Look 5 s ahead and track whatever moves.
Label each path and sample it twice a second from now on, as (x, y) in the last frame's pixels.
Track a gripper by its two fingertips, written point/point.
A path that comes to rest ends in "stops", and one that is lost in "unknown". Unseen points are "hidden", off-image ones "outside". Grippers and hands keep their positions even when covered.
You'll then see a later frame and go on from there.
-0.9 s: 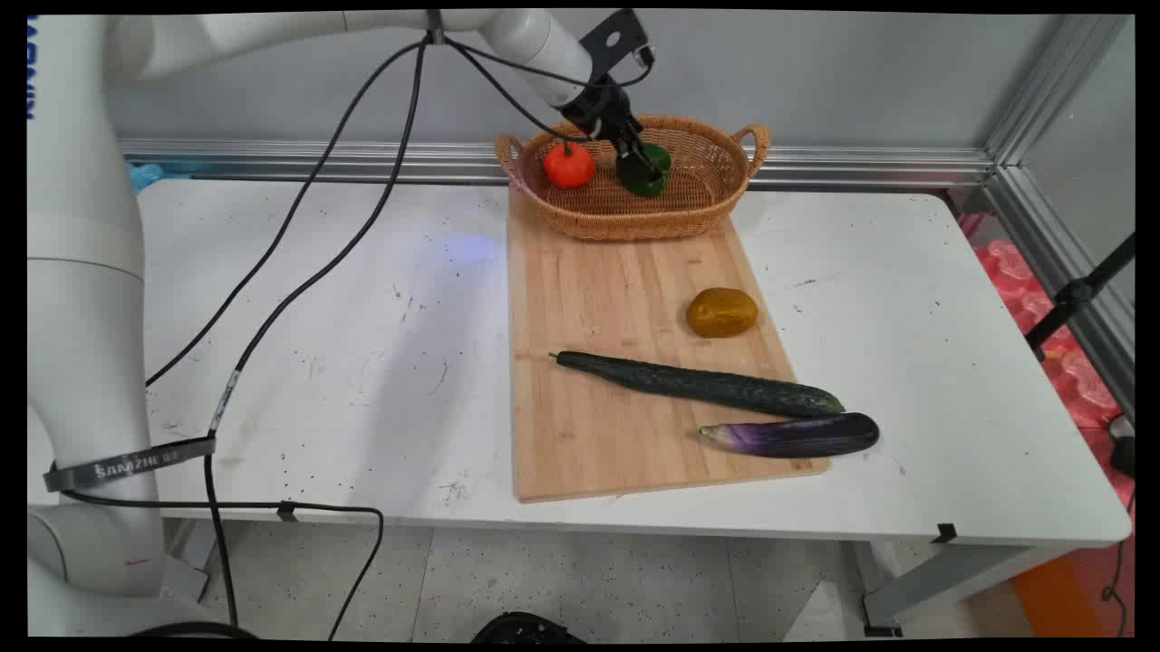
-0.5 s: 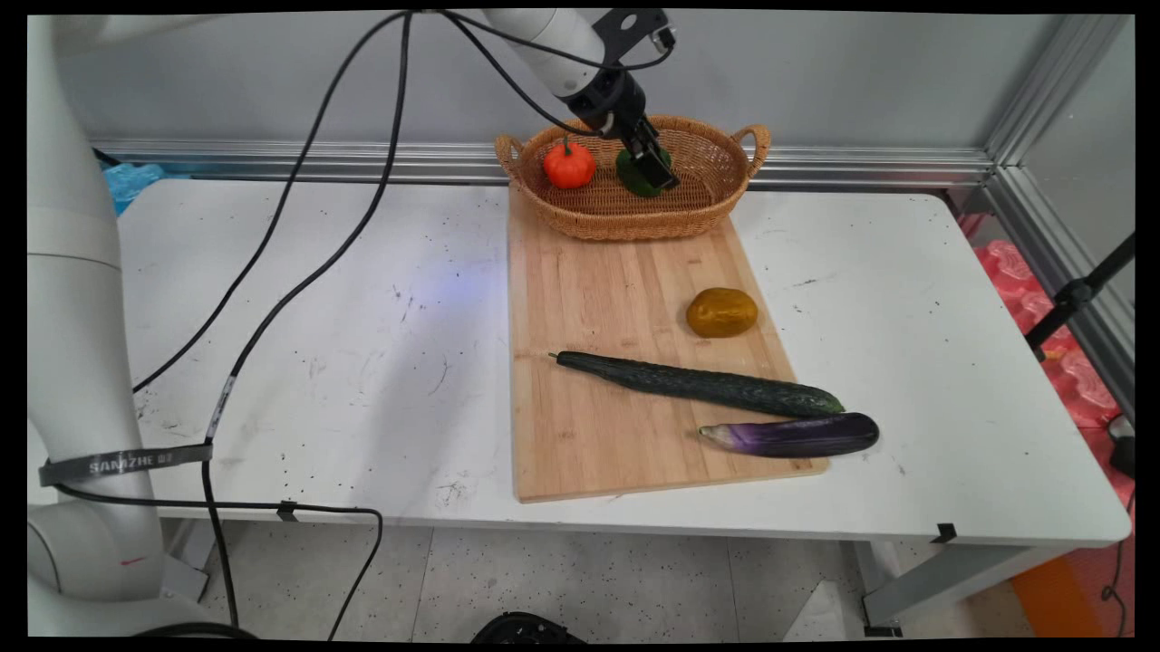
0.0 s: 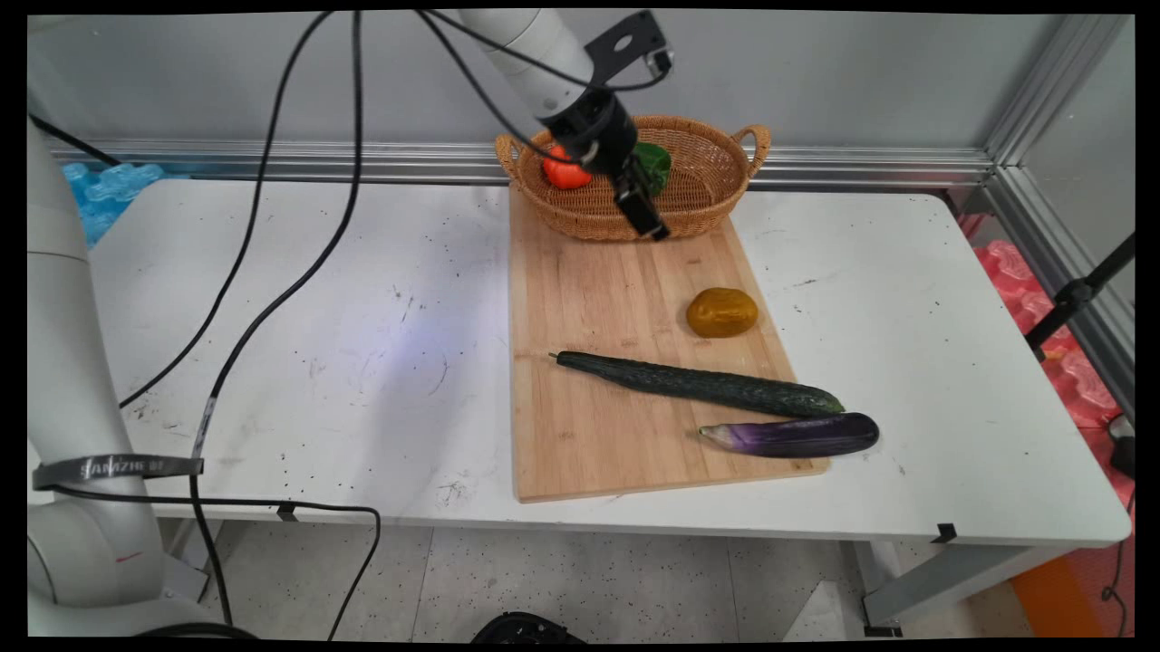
yellow-brown potato: (721, 312) (721, 312) (721, 312) (721, 312) (721, 312) (721, 312) (721, 312) (721, 312) (726, 304) (722, 251) (702, 190)
robot gripper: (647, 234)/(663, 234) (605, 286)/(626, 291) (619, 296)/(639, 300) (659, 297)/(676, 298) (697, 306)/(713, 303) (714, 323)/(728, 311) (714, 335)/(721, 302) (722, 335)/(727, 305) (726, 326)/(733, 298) (724, 273)/(730, 248) (703, 212)/(708, 191)

